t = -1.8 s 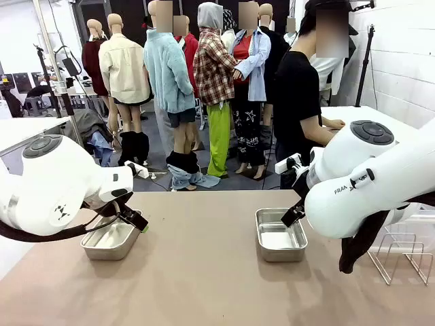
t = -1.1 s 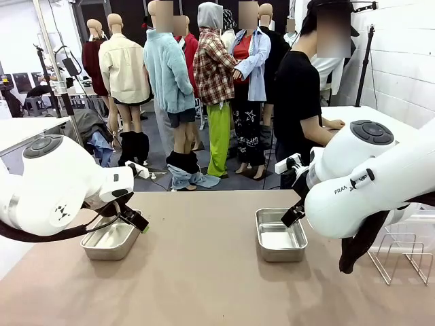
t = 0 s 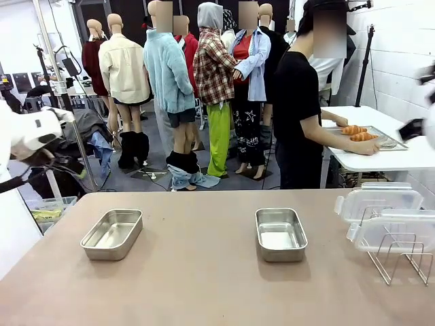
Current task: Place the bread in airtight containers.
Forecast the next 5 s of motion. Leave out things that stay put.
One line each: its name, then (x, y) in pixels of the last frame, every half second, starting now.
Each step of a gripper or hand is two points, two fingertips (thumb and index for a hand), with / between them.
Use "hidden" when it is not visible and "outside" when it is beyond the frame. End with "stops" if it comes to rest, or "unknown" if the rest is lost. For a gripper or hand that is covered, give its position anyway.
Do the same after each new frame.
metal baking tray: (364, 139) (356, 136) (349, 133) (341, 130) (317, 133) (292, 137) (268, 141) (248, 152) (235, 162) (221, 169) (212, 174)
golden croissant: (364, 137) (355, 134) (345, 130) (336, 127) (309, 131) (282, 135) (254, 139) (238, 149) (226, 158) (212, 165) (202, 171)
golden croissant: (353, 130) (349, 127) (344, 125) (340, 122) (320, 126) (300, 131) (280, 136) (269, 149) (261, 159) (248, 165) (239, 169)
metal tongs: (381, 143) (368, 140) (356, 137) (343, 134) (307, 135) (271, 137) (235, 139) (213, 146) (198, 155) (183, 163) (172, 168)
hand on the left: (376, 141)/(379, 148) (363, 140)/(363, 146) (350, 139)/(348, 144) (336, 137)/(333, 142) (299, 137)/(296, 143) (262, 138)/(260, 144) (225, 138)/(223, 145) (207, 142)/(200, 149) (193, 150)/(186, 156) (175, 159)/(168, 166) (163, 166)/(156, 173)
hand on the right: (347, 122)/(345, 126) (345, 119)/(343, 124) (343, 117)/(341, 121) (341, 114)/(338, 119) (326, 122)/(327, 125) (311, 129)/(316, 131) (296, 137)/(304, 137) (289, 154)/(298, 156) (282, 165)/(292, 167) (270, 170)/(279, 171) (261, 173)/(271, 173)
robot's left gripper: (80, 175)/(53, 167) (68, 178)/(41, 171) stops
robot's right gripper: outside/(408, 141) outside outside stops

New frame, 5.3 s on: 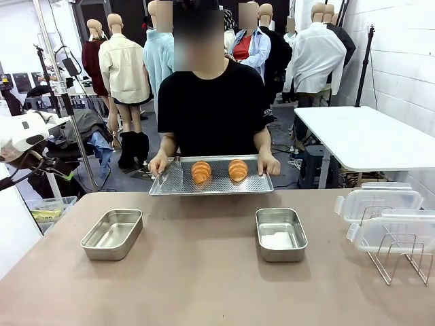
metal baking tray: (211, 175) (213, 175) (217, 174) (228, 170) (230, 167) stops
golden croissant: (200, 172) (202, 172) (208, 170) (217, 167) (219, 164) stops
golden croissant: (238, 170) (239, 170) (244, 169) (254, 166) (255, 163) stops
metal tongs: (171, 170) (173, 170) (177, 168) (188, 164) (191, 160) stops
hand on the left: (161, 168)/(155, 175) (162, 168)/(156, 175) (167, 167)/(161, 173) (177, 164)/(170, 170) (180, 160)/(173, 166) stops
hand on the right: (260, 174)/(270, 174) (262, 174)/(272, 174) (267, 174)/(277, 173) (277, 171)/(286, 171) (277, 168)/(287, 168) (277, 166)/(287, 166) stops
robot's left gripper: (68, 177)/(41, 171) (68, 177)/(41, 171) (71, 173)/(43, 166) (85, 147)/(58, 136) (77, 168)/(49, 158) (76, 194)/(48, 187) (86, 203)/(59, 197) (105, 218)/(81, 213) (106, 219)/(82, 215) (107, 221)/(83, 217) (111, 226)/(87, 221)
robot's right gripper: outside outside outside (433, 94)/(394, 101) (375, 140)/(340, 148) (347, 170)/(312, 171) (347, 180)/(312, 180) (311, 218)/(280, 217) (311, 227)/(281, 228) (314, 227)/(283, 227) (313, 234)/(283, 234)

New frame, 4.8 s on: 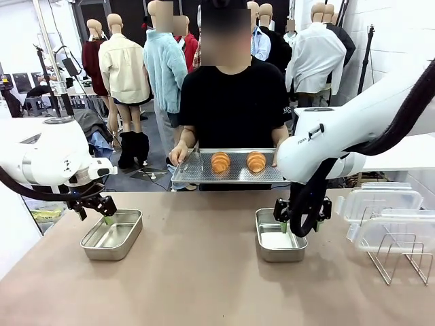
stainless steel container: (112, 234) (112, 234) (112, 234) (110, 234) (107, 235) (105, 236) (105, 236) (108, 231) (112, 219) (111, 209) (109, 199)
stainless steel container: (281, 234) (281, 234) (281, 234) (279, 235) (278, 236) (278, 236) (278, 236) (277, 226) (277, 209) (280, 202) (282, 196)
hand on the left: (181, 159)/(175, 165) (181, 159)/(175, 166) (181, 159)/(175, 166) (181, 159)/(175, 166) (182, 159)/(176, 165) (182, 157)/(176, 164) (181, 156)/(175, 162) (180, 155)/(174, 162) (181, 155)/(178, 161) (182, 157)/(188, 161) (183, 159)/(198, 160)
robot's left gripper: (109, 224)/(86, 220) (113, 228)/(90, 225) (111, 229)/(92, 226) (105, 229)/(97, 228) (102, 229)/(102, 229) (102, 229)/(102, 228) (102, 229)/(102, 228) (103, 228)/(102, 228) (108, 211)/(107, 211) (102, 192)/(101, 192) (101, 193)/(100, 193)
robot's right gripper: (314, 231)/(284, 232) (312, 235)/(283, 235) (309, 235)/(285, 235) (299, 236)/(292, 236) (296, 237)/(295, 237) (296, 237)/(295, 237) (296, 237)/(295, 237) (296, 235)/(294, 235) (297, 201)/(295, 201) (300, 197)/(299, 196) (300, 197)/(299, 197)

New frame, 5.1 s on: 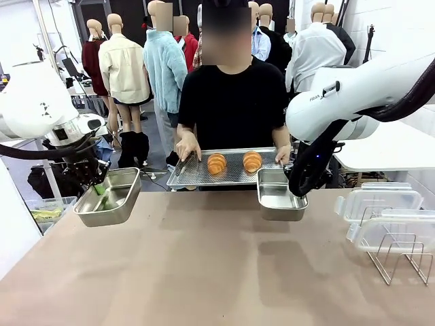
metal baking tray: (228, 167) (229, 170) (229, 170) (229, 170) (231, 171) (233, 174) (232, 174) (230, 175) (225, 175) (219, 174) (215, 174)
golden croissant: (216, 164) (218, 166) (222, 166) (230, 168) (253, 177) (276, 189) (281, 196) stops
golden croissant: (252, 162) (254, 164) (254, 164) (254, 165) (255, 165) (256, 166) (256, 167) (255, 168) (249, 168) (244, 168) (241, 168)
metal tongs: (190, 158) (198, 153) (207, 153) (219, 155) (239, 160) (260, 168) (248, 156) (205, 155) (201, 155) (198, 156) (197, 156)
hand on the left: (183, 160)/(200, 160) (188, 153)/(204, 150) (196, 151)/(210, 145) (206, 150)/(218, 142) (225, 154)/(236, 144) (245, 160)/(256, 149) (231, 153)/(244, 139) (195, 158)/(205, 145) (193, 158)/(203, 146) (190, 159)/(200, 147) (190, 160)/(199, 147)
hand on the right: (277, 162)/(285, 164) (278, 164)/(286, 165) (278, 164)/(286, 165) (278, 164)/(286, 164) (279, 163)/(287, 164) (279, 164)/(287, 165) (279, 164)/(287, 165) (278, 166)/(285, 166) (273, 165)/(280, 167) (268, 165)/(275, 167) (264, 166)/(272, 168)

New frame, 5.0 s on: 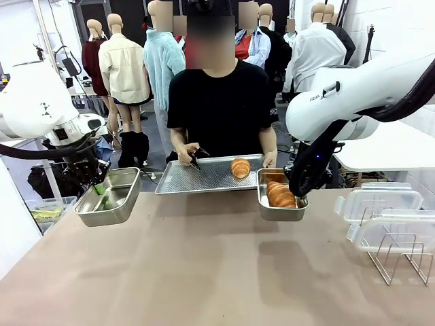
stainless steel container: (282, 194) (282, 213) (279, 221) (279, 227) stops
metal baking tray: (215, 174) (223, 172) (226, 168) (233, 168) (232, 168) (230, 170) (230, 170) (229, 170) stops
golden croissant: (281, 196) (282, 215) (279, 223) (280, 228) stops
golden croissant: (241, 168) (247, 166) (251, 164) (258, 163) (257, 163) (255, 164) (255, 163) (253, 163) (249, 162) (249, 163) (237, 159)
metal tongs: (197, 156) (206, 156) (212, 153) (217, 152) (217, 153) (214, 153) (214, 153) (214, 151) (214, 151) (226, 149) (222, 147)
hand on the left: (190, 160)/(199, 147) (199, 158)/(209, 146) (206, 156)/(216, 144) (212, 154)/(222, 143) (211, 154)/(221, 143) (208, 155)/(218, 143) (207, 155)/(217, 143) (207, 153)/(216, 142) (208, 153)/(216, 141) (219, 153)/(224, 139) (214, 150)/(220, 138)
hand on the right: (264, 166)/(272, 168) (271, 166)/(279, 168) (275, 164)/(283, 166) (281, 164)/(289, 166) (280, 164)/(289, 166) (278, 163)/(286, 165) (277, 162)/(285, 164) (275, 162)/(283, 165) stops
robot's right gripper: (301, 198)/(299, 198) (301, 217)/(299, 217) (297, 225)/(295, 224) (302, 225)/(291, 224) (305, 224)/(289, 223) (305, 224)/(289, 223) (306, 211)/(290, 210) (340, 168)/(322, 169) outside/(420, 158) outside outside

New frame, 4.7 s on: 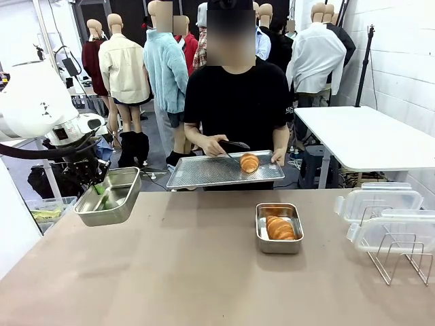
golden croissant: (249, 163) (229, 156) (208, 150) (175, 150) (124, 159) (113, 179) (110, 196) (105, 199) stops
metal tongs: (232, 149) (215, 145) (197, 141) (171, 139) (133, 143) (126, 152) (146, 147) (184, 139) (196, 153) (199, 155) (201, 158)
hand on the left: (224, 153)/(228, 140) (207, 148)/(214, 137) (191, 142)/(200, 134) (172, 139)/(174, 132) (149, 139)/(131, 134) (145, 142)/(123, 141) (155, 142)/(146, 139) (178, 145)/(189, 135) (191, 158)/(202, 148) (193, 159)/(204, 149) (195, 160)/(207, 150)

